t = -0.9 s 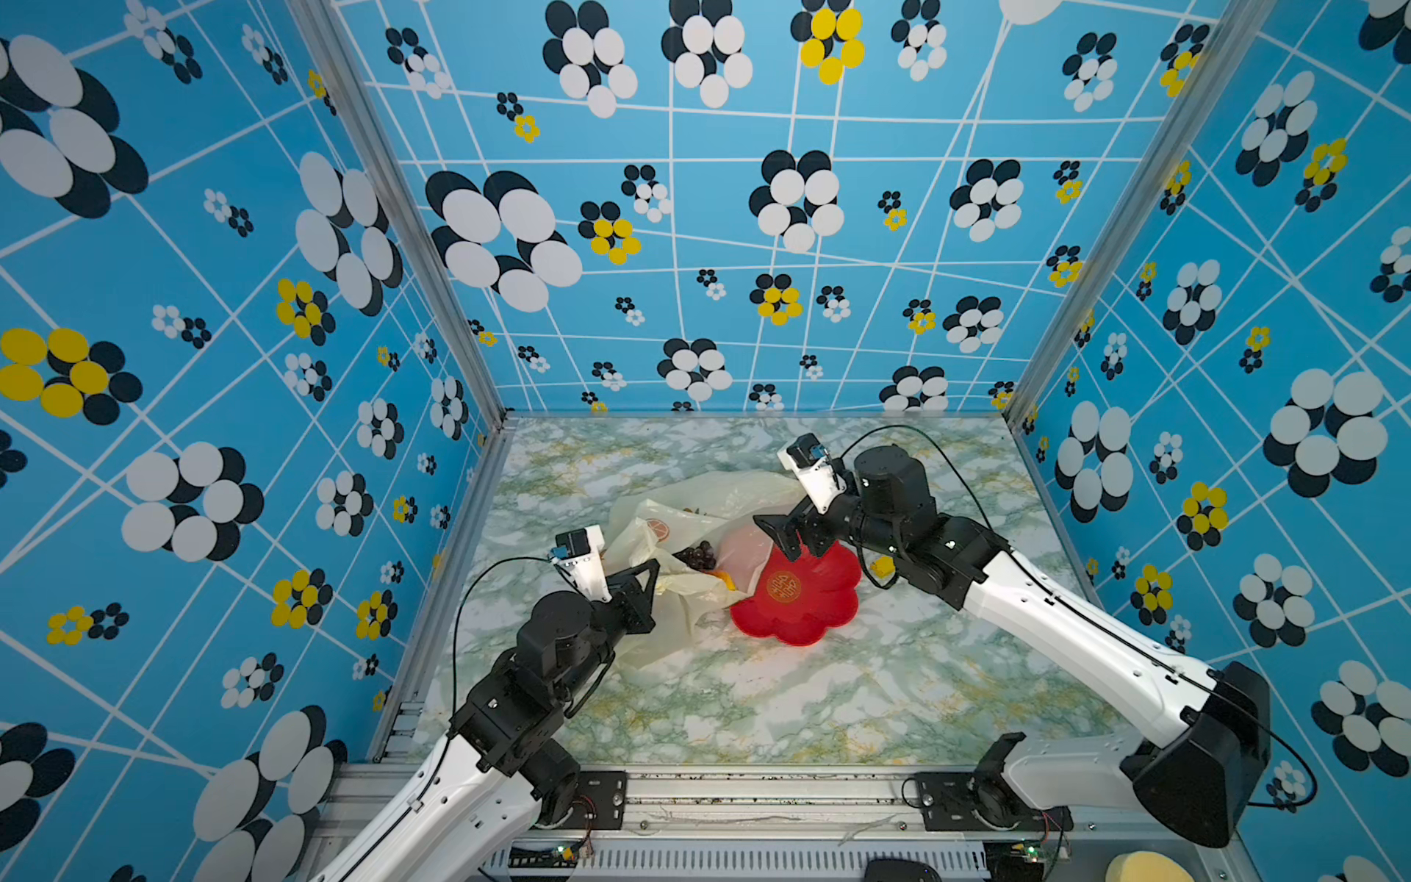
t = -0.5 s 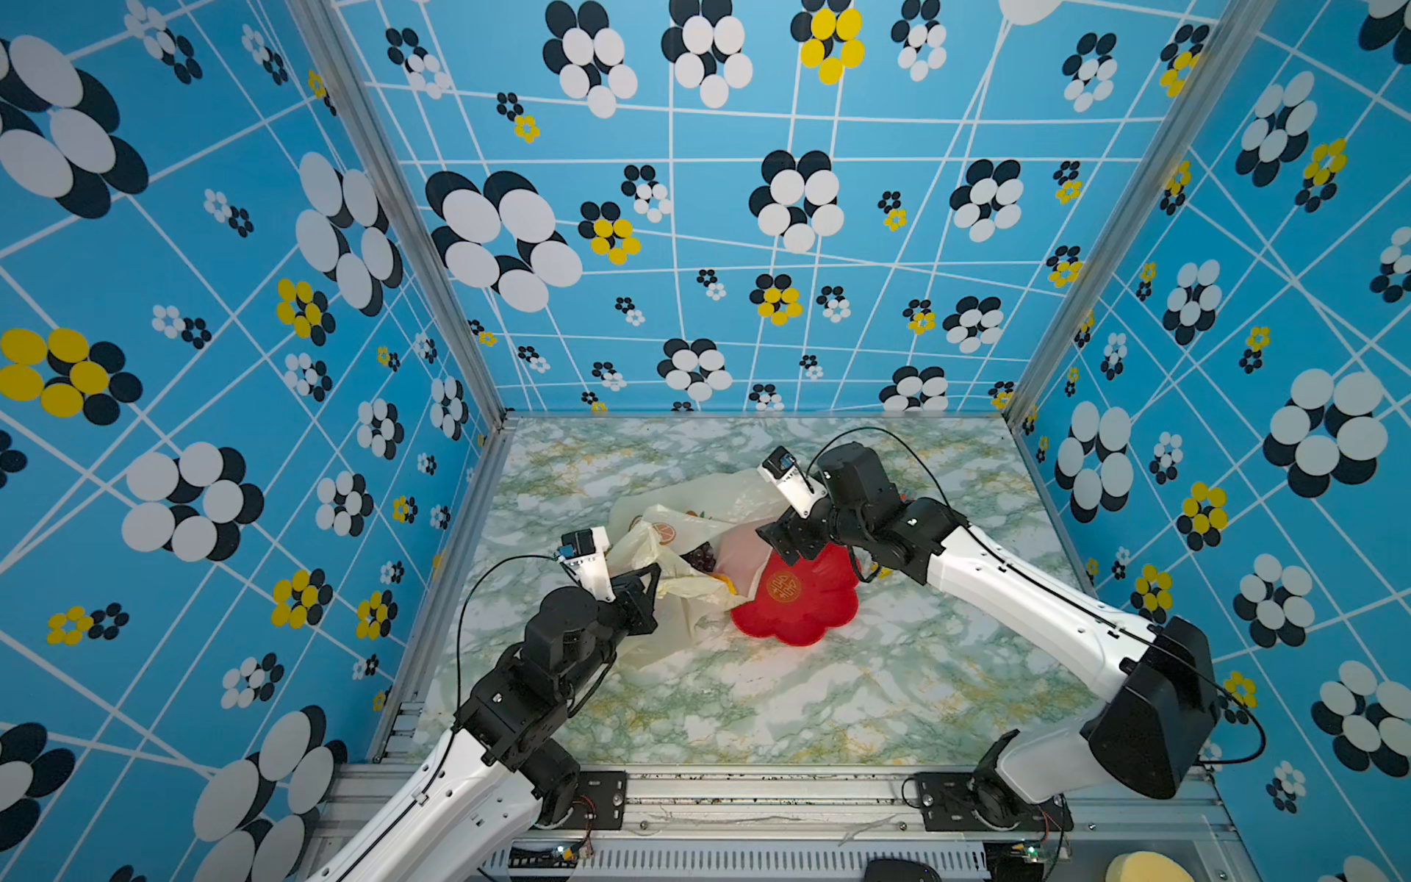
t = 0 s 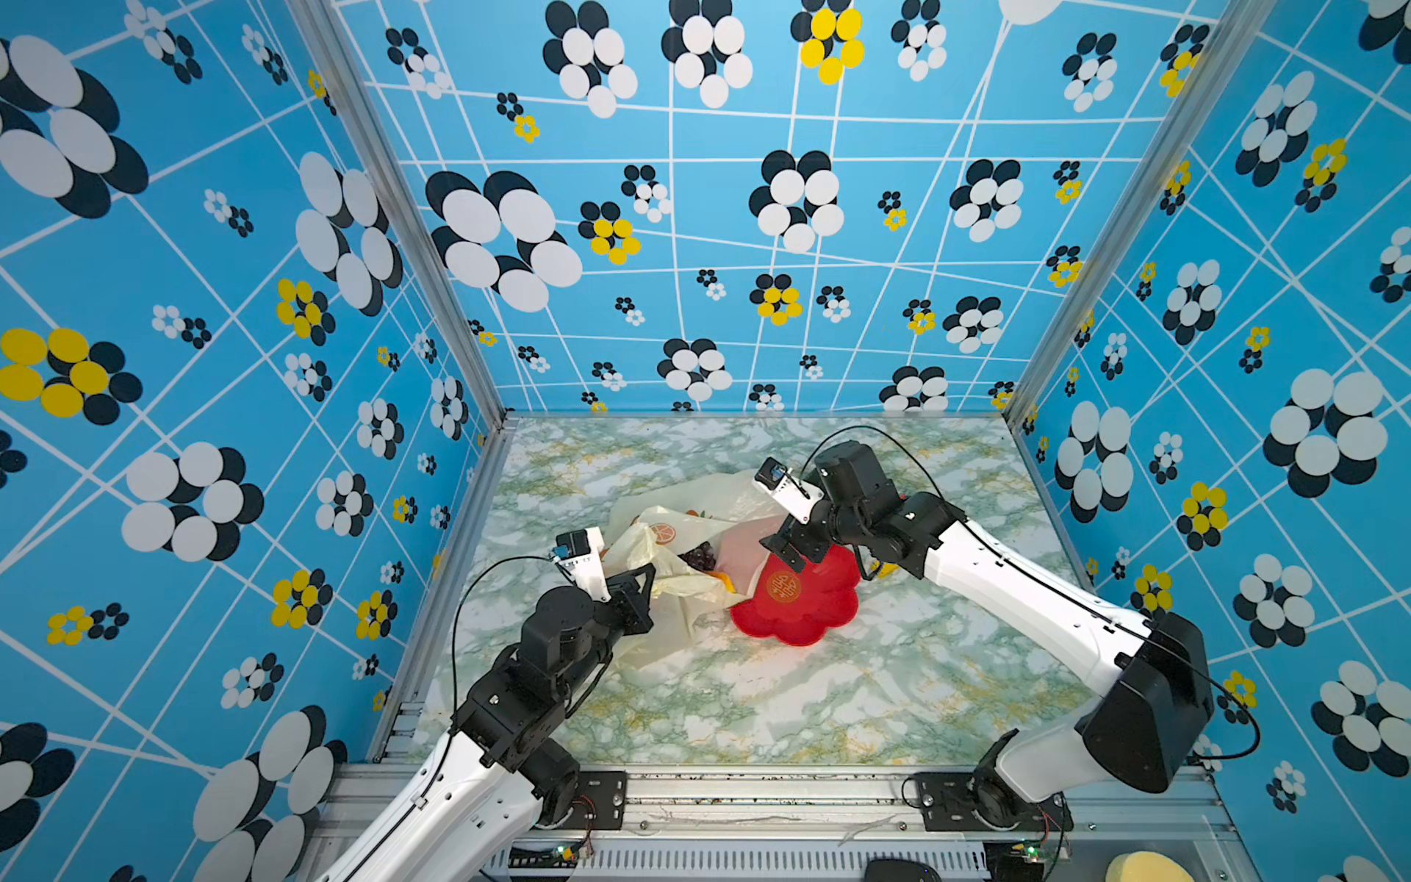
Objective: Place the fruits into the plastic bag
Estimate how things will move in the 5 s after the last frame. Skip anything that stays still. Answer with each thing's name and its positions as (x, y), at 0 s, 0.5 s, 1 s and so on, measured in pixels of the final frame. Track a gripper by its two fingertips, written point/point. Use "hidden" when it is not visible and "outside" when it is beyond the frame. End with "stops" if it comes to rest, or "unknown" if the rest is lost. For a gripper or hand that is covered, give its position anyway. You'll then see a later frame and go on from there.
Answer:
translucent plastic bag: (688, 556) (686, 560) (670, 557) (655, 554) (653, 562) (660, 548) (678, 515) (688, 499) (692, 500) (703, 501) (703, 503)
robot's left gripper: (653, 568)/(653, 568) (653, 564)/(653, 564) (639, 544)/(640, 544) (619, 473)/(619, 473) (634, 518)/(634, 518) (632, 520)/(632, 520) (606, 475)/(606, 475) (610, 463)/(610, 463) (597, 477)/(626, 460) (551, 521)/(601, 498) (501, 586)/(556, 555)
robot's right gripper: (763, 542)/(794, 494) (787, 527)/(801, 505) (758, 478)/(759, 477) (729, 402)/(735, 398) (764, 531)/(793, 483) (777, 510)/(786, 499) (736, 386)/(737, 385) (738, 382)/(739, 381) (745, 388)/(773, 386) (839, 432)/(893, 426) (902, 540)/(959, 538)

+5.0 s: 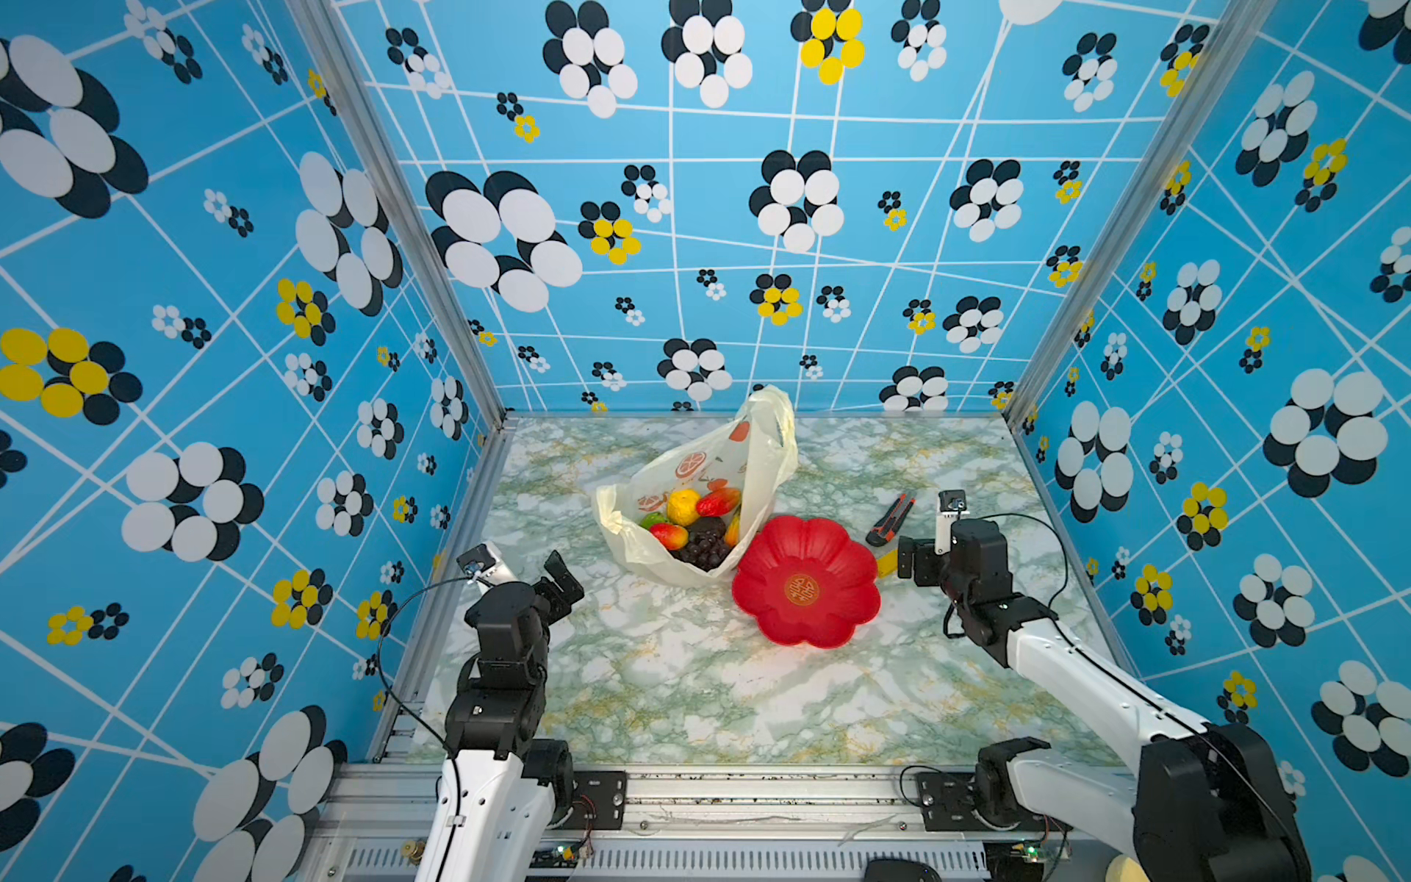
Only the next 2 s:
robot's left gripper: (501, 586)/(556, 555) (509, 574)/(565, 552) (531, 554)/(585, 540) (550, 534)/(603, 528) (552, 533)/(605, 527)

